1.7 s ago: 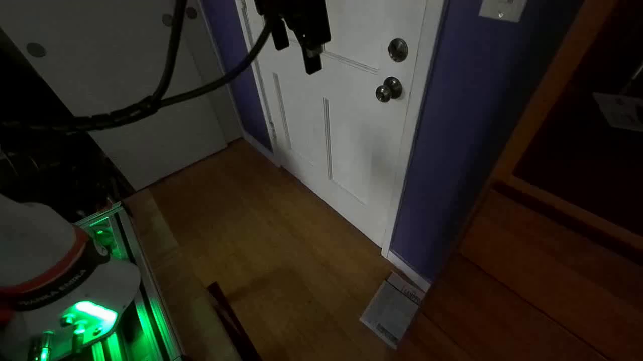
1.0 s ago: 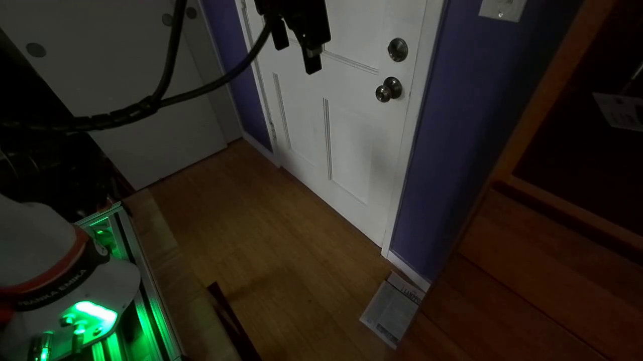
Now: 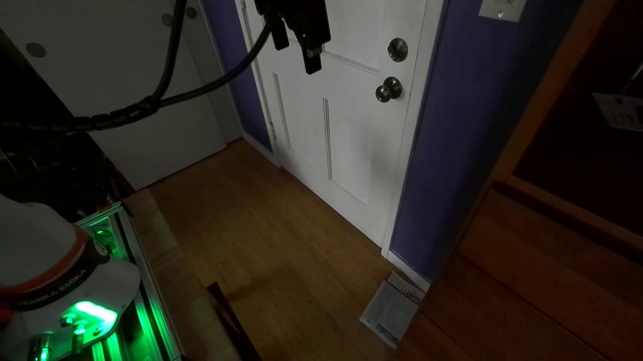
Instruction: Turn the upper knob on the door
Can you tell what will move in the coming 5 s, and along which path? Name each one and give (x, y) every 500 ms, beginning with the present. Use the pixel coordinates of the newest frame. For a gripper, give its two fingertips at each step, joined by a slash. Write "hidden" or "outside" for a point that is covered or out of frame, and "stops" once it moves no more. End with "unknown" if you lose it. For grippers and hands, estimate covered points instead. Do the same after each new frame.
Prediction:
gripper: (314, 72)/(284, 51) (314, 72)/(284, 51) (310, 42)/(278, 31) (324, 19)/(293, 25) (336, 24)/(306, 37) (343, 26)/(315, 40) (365, 39)/(339, 57) (380, 43)/(356, 62) (393, 46)/(377, 59) (397, 46)/(385, 56) (397, 52)/(393, 55)

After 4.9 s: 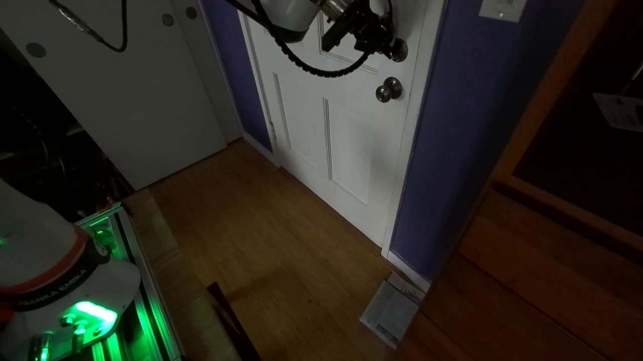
gripper: (398, 51)/(393, 55) (396, 53)/(393, 55) (396, 55)/(392, 55) (394, 58)/(391, 56) (385, 70)/(382, 66) (380, 65)/(374, 60) (385, 47)/(378, 44) (387, 43)/(387, 43) (391, 46)/(391, 46) (392, 48)/(392, 48) (396, 49)/(396, 49)

